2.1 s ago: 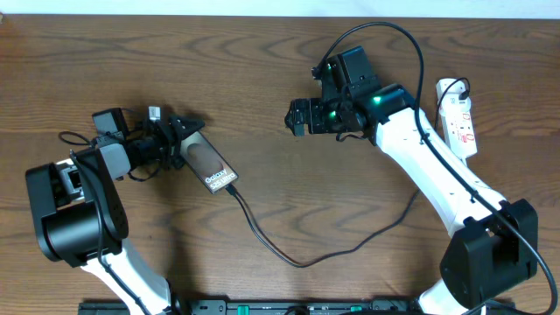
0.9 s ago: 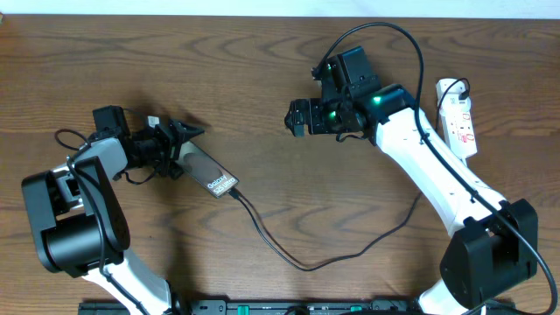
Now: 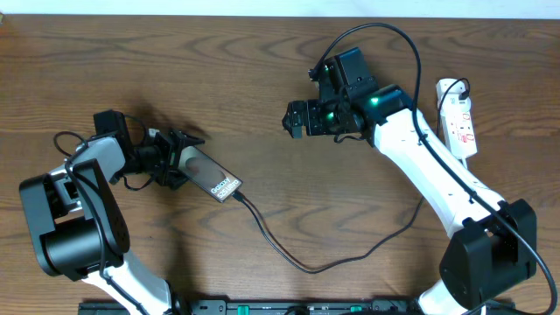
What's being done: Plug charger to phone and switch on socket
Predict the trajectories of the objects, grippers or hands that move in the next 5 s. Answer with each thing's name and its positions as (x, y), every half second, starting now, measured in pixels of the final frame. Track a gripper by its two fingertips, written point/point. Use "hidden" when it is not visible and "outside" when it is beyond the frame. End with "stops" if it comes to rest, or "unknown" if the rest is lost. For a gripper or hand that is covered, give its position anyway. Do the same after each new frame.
robot's left gripper: (192, 173)/(200, 144) (193, 180)/(202, 150) (194, 185)/(202, 154) (195, 197)/(204, 165) (195, 206)/(205, 173) (163, 181)/(184, 155) (126, 138)/(161, 123) (118, 135)/(157, 124) stops
robot's right gripper: (285, 122)/(323, 120) (285, 122)/(323, 120) (285, 122)/(323, 120) (285, 122)/(323, 120) (283, 123)/(322, 120) (283, 122)/(321, 119) (283, 121)/(321, 118) (283, 122)/(321, 119) (284, 123)/(322, 120) (284, 123)/(322, 120) (297, 129)/(336, 127)

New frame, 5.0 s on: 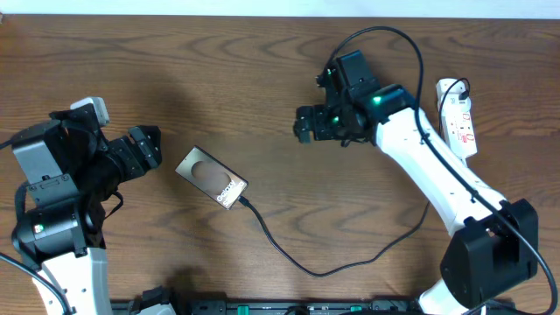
robot's right gripper: (297, 129)/(336, 127) (368, 85)/(410, 95) (492, 68)/(528, 91) (501, 96)/(520, 113) (471, 111)/(491, 124) (454, 104)/(478, 112) (451, 103)/(475, 113) (444, 103)/(467, 113) (438, 108)/(459, 119) (479, 137)/(506, 162) (523, 95)/outside

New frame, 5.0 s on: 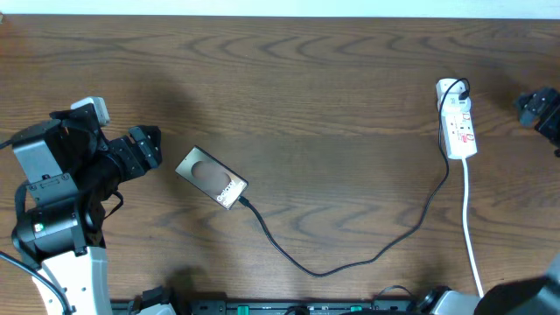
robot's left gripper: (119, 137)/(158, 126) (119, 137)/(158, 126) (123, 136)/(162, 126) (133, 149)/(180, 150) (129, 160)/(176, 162) (143, 180)/(184, 179) stops
robot's right gripper: (523, 95)/outside (522, 96)/outside (521, 96)/outside (522, 96)/outside (522, 96)/outside (522, 96)/outside (522, 96)/outside (522, 96)/outside (522, 96)/outside (521, 81)/outside (419, 101)/(471, 88)

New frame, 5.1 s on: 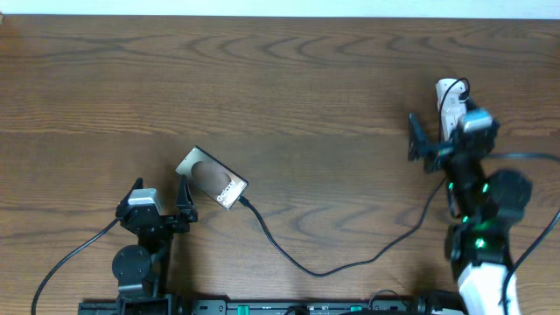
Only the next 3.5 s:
robot's right gripper: (412, 115)/(464, 101) (405, 164)/(455, 157) (410, 179)/(459, 177) stops

